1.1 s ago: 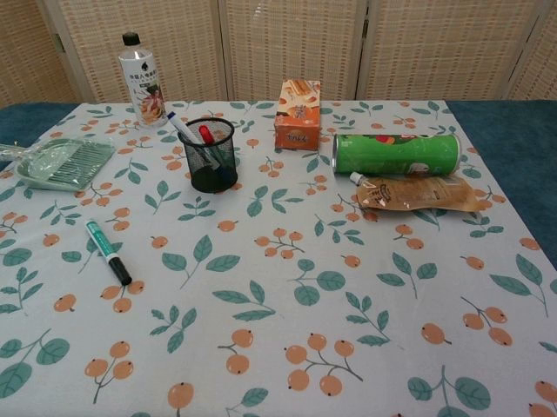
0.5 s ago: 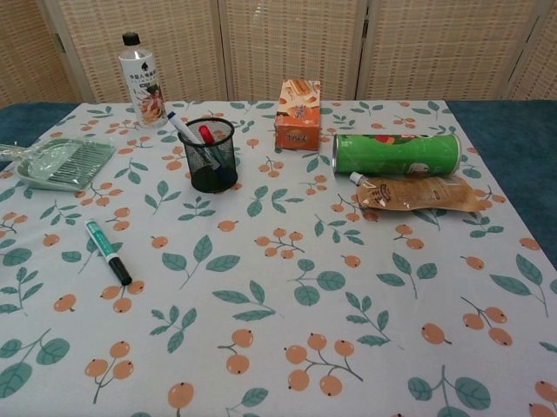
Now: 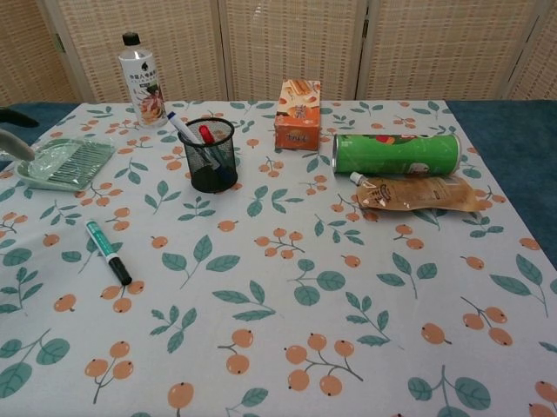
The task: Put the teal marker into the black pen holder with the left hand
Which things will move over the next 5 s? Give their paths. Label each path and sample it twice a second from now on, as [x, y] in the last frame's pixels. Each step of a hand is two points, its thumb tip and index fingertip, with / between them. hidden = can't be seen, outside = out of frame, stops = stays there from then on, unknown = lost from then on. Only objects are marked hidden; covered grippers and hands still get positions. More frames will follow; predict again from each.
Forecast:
teal marker with black cap: [109, 253] [109, 253] [109, 253] [109, 253] [108, 253] [107, 254] [110, 256] [116, 253] [108, 202] [78, 91] [126, 29]
left robot hand: [0, 204]/[33, 159] [52, 248]/[102, 217] [89, 255]/[131, 234] [104, 256]/[142, 239] [100, 266]/[130, 252] [103, 270]/[122, 257] [112, 272]/[128, 261] [116, 271]/[129, 259] [105, 217]/[114, 204] [74, 94]/[76, 82] [118, 14]/[122, 11]

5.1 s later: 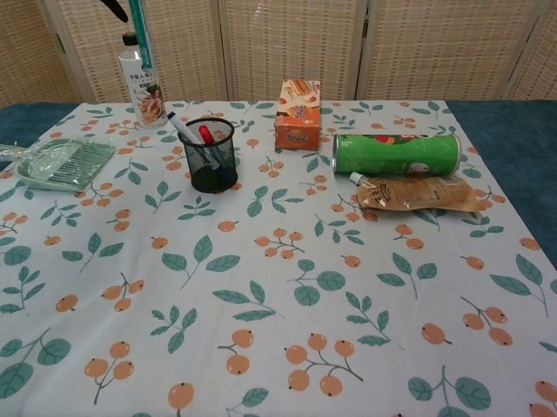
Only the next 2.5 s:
teal marker with black cap: [139, 19] [188, 57] [195, 87] [217, 131] stops
marker with red cap: [216, 152] [216, 152] [217, 150] [223, 143] stops
left robot hand: [131, 0]/[136, 0] [187, 35]/[182, 26] [194, 64]/[192, 55] [185, 65]/[198, 59] [83, 12]/[98, 0] outside

